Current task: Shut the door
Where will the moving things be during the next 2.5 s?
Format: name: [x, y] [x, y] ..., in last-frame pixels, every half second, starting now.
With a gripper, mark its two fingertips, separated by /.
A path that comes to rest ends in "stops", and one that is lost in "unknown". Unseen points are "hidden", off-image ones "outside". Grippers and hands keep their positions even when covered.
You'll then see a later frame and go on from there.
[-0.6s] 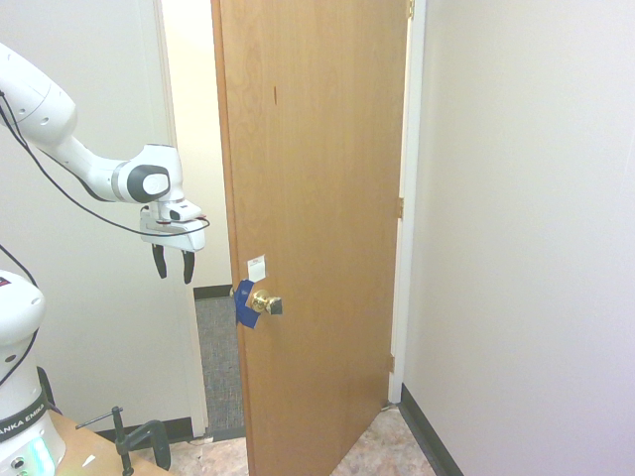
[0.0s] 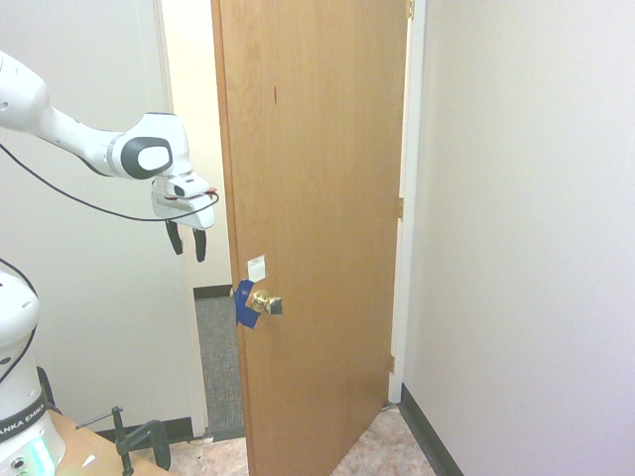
wooden door: [314, 220] [314, 220] [314, 220] [309, 219] [291, 210] [291, 200]
robot gripper: [179, 253]/[200, 261] [205, 262]/[221, 275] [226, 277]/[237, 296] [249, 277]/[263, 294] [201, 244]/[219, 253] [174, 234]/[195, 238]

